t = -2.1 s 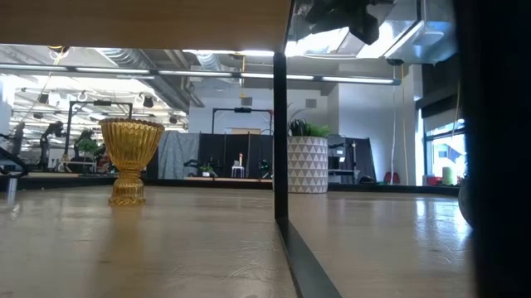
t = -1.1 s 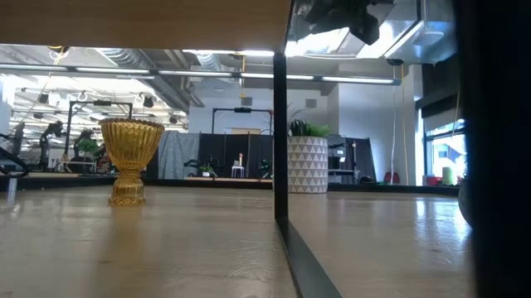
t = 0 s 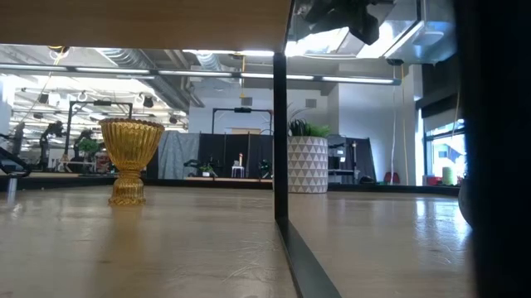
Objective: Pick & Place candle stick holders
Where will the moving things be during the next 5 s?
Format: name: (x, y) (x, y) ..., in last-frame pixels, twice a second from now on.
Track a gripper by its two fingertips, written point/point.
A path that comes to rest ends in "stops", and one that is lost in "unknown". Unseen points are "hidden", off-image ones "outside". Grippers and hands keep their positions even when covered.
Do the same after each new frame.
left gripper: outside outside outside outside outside outside outside (232, 37)/(239, 55) (170, 50)/(183, 58) (136, 77)/(149, 75) (125, 93)/(142, 86)
right gripper: (307, 30)/(312, 33) (307, 30)/(312, 33) (307, 30)/(312, 33) (307, 30)/(312, 33) (306, 28)/(311, 31) (306, 25)/(311, 28) (305, 22)/(310, 26) (304, 19)/(310, 23) outside outside outside

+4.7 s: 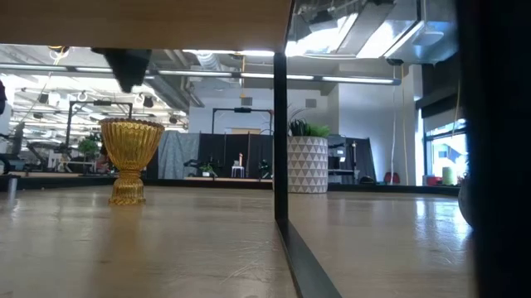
amber ribbed glass candle holder: (130, 157) (130, 157) (130, 157) (130, 157) (130, 157) (129, 158) (124, 148) (140, 90) hidden hidden hidden
left gripper: (126, 93)/(139, 85) (124, 94)/(144, 86) (115, 143)/(129, 134) (123, 156)/(133, 151) (120, 160)/(131, 156) (109, 163)/(122, 159) (108, 152)/(119, 149) (126, 83)/(137, 79) outside outside outside

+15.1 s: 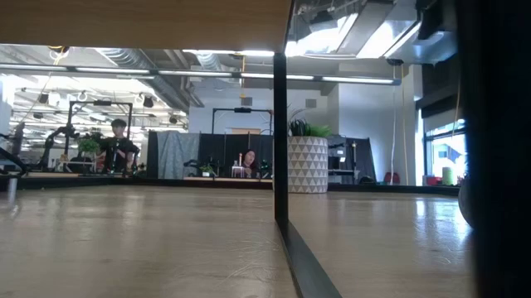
right gripper: outside outside (494, 95)/(504, 95) (487, 102)/(499, 102) (460, 112)/(474, 111) (394, 124)/(410, 123) (351, 122)/(383, 134) (387, 117)/(419, 128) (424, 112)/(455, 121) (452, 120)/(483, 127) (467, 147)/(496, 150)

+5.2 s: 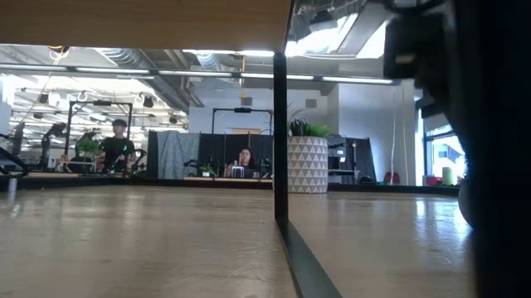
round grey candle holder: (485, 202) (473, 203) (478, 204) (481, 203) (484, 203) (486, 202) (488, 202) (487, 202) (484, 197) (479, 164) (461, 86)
right gripper: (473, 157)/(502, 159) (446, 170)/(493, 170) (442, 185)/(495, 181) (446, 193)/(499, 189) (449, 201)/(502, 196) (456, 212)/(508, 205) (459, 218)/(510, 210) (458, 219)/(506, 211) (466, 220)/(499, 211) (464, 190)/(492, 182) (440, 113)/(475, 108)

